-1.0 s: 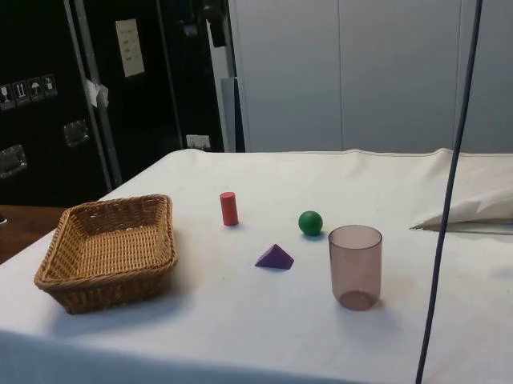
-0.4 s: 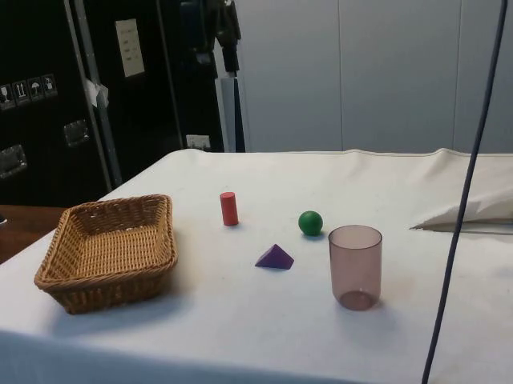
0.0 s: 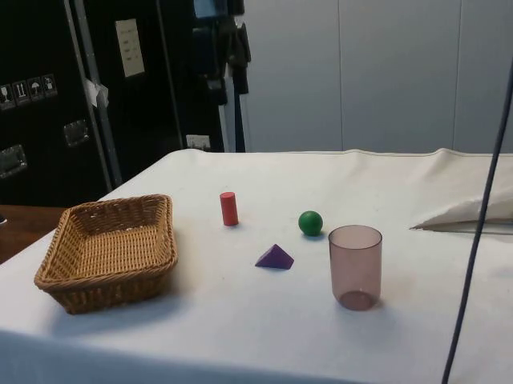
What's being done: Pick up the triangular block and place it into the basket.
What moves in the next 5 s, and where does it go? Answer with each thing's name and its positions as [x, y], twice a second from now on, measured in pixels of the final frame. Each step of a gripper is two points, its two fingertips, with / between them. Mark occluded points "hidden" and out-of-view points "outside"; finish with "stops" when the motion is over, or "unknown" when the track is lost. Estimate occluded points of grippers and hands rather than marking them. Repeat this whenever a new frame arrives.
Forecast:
purple triangular block: [275, 258] [275, 258] [275, 258] [275, 258] [275, 258] [275, 258] [277, 255] [273, 247] [260, 219] [229, 196] [197, 182]
robot gripper: [220, 103]/[242, 93] [236, 142]/[258, 126] [242, 176]/[265, 157] [247, 208]/[270, 185] [257, 241]/[279, 214] [266, 260]/[287, 232] [275, 263]/[285, 248] [274, 255]/[280, 244] [261, 227]/[267, 217] [229, 204]/[236, 194] [196, 190]/[203, 181]

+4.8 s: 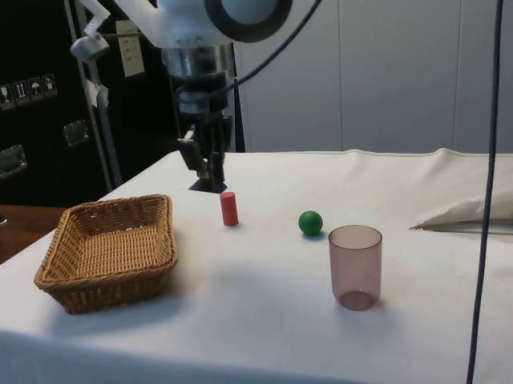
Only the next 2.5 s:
purple triangular block: [208, 183] [179, 179] [149, 196] [130, 220] [132, 243] [139, 246]
robot gripper: [208, 191]/[215, 182] [178, 187]/[186, 178] [147, 205]/[156, 195] [127, 229]/[136, 219] [120, 254]/[140, 236] [114, 258]/[148, 231]

